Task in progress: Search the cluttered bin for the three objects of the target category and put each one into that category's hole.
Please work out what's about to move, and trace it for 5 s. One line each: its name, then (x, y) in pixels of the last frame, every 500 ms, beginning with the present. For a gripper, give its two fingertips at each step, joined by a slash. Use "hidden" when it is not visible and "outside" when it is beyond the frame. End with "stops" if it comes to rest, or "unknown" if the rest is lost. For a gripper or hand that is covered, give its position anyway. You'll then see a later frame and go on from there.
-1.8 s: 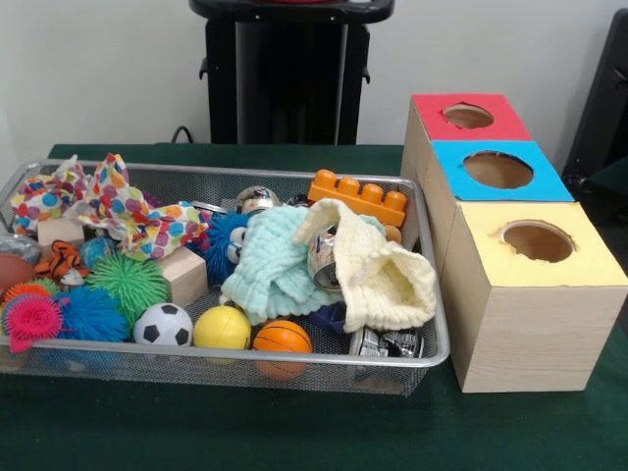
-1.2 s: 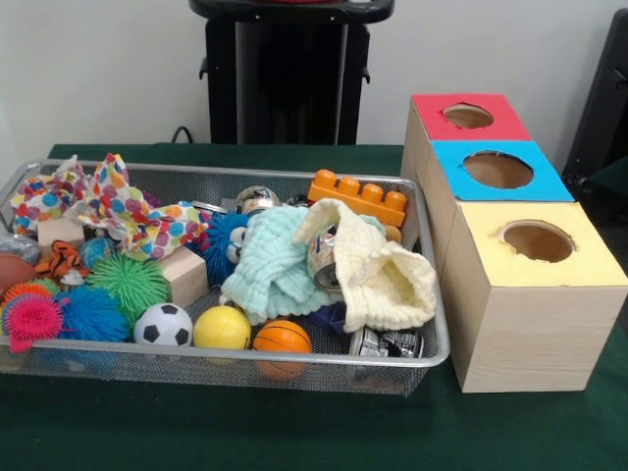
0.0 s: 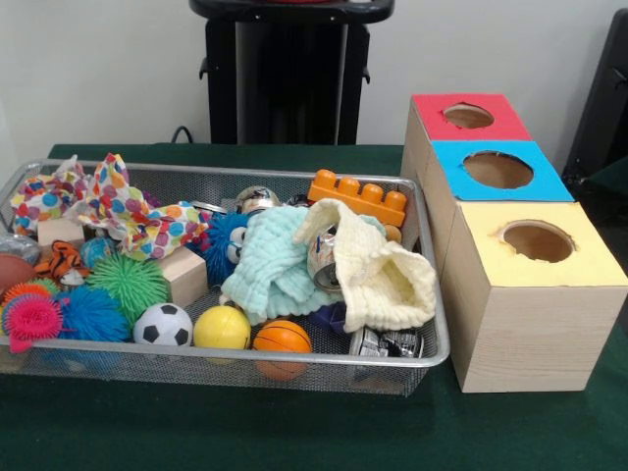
blue spiky ball: (88, 325) (88, 325) (88, 325) (88, 325) (88, 325) (88, 325) (88, 325) (90, 327) (93, 332) (97, 337) (98, 339)
gripper: outside outside (42, 98)/(42, 98) (77, 99)/(77, 99) (77, 107)/(77, 107) (65, 156)/(65, 156) (62, 218)/(62, 218) (69, 270)/(69, 270) (74, 317)/(74, 317) (83, 335)/(83, 335) (85, 335)/(85, 335)

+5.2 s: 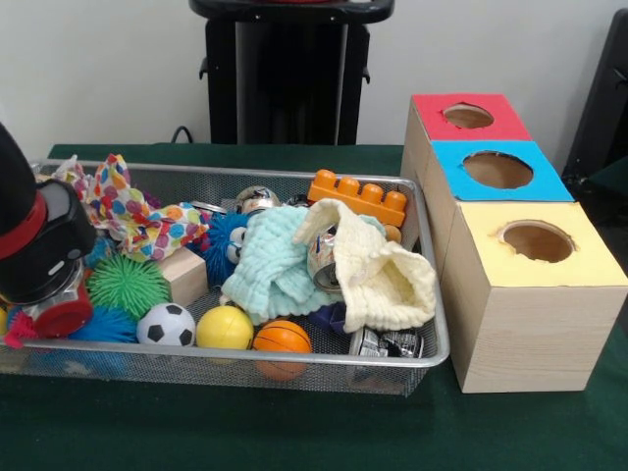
small soccer ball: (166, 331) (166, 331) (166, 337) (170, 343) (177, 344) (184, 345) (187, 345) (193, 345) (205, 346) (212, 346) (210, 346)
yellow ball: (225, 334) (225, 333) (225, 333) (229, 332) (235, 330) (241, 330) (244, 330) (249, 329) (261, 330) (268, 331) (268, 331)
small orange basketball: (282, 349) (282, 349) (282, 349) (283, 350) (287, 351) (293, 351) (295, 351) (300, 352) (314, 353) (321, 353) (321, 353)
blue spiky ball: (98, 339) (99, 340) (102, 342) (110, 345) (117, 347) (122, 347) (124, 347) (128, 347) (133, 345) stops
green spiky ball: (129, 287) (129, 288) (130, 289) (133, 292) (137, 295) (141, 297) (143, 297) stops
pink multicolored spiky toy: (36, 321) (36, 321) (40, 322) (52, 322) (66, 322) (77, 321) (81, 321) (91, 320) (77, 316) (66, 318) (66, 320)
gripper: (86, 336)/(86, 336) (91, 336)/(91, 336) (101, 342)/(101, 342) (116, 348)/(116, 348) (134, 353)/(134, 353) (147, 358)/(147, 358) (149, 360)/(149, 360) (152, 361)/(152, 361) (171, 367)/(171, 367) stops

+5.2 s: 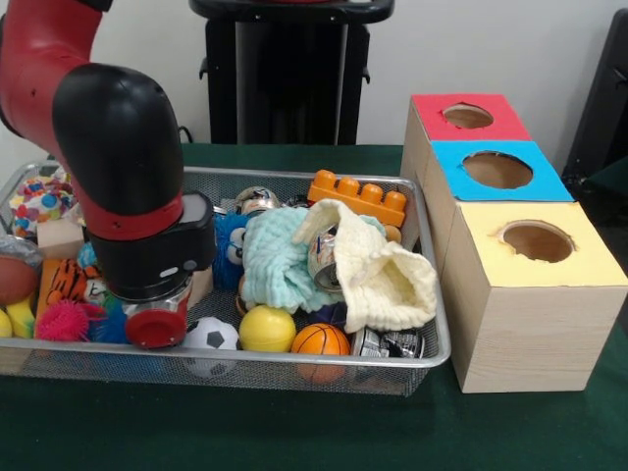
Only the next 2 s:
blue spiky ball: (133, 343) (124, 333) (135, 334) stops
gripper: (168, 365)/(168, 365) (116, 285)/(116, 285) (8, 201)/(8, 201) outside outside

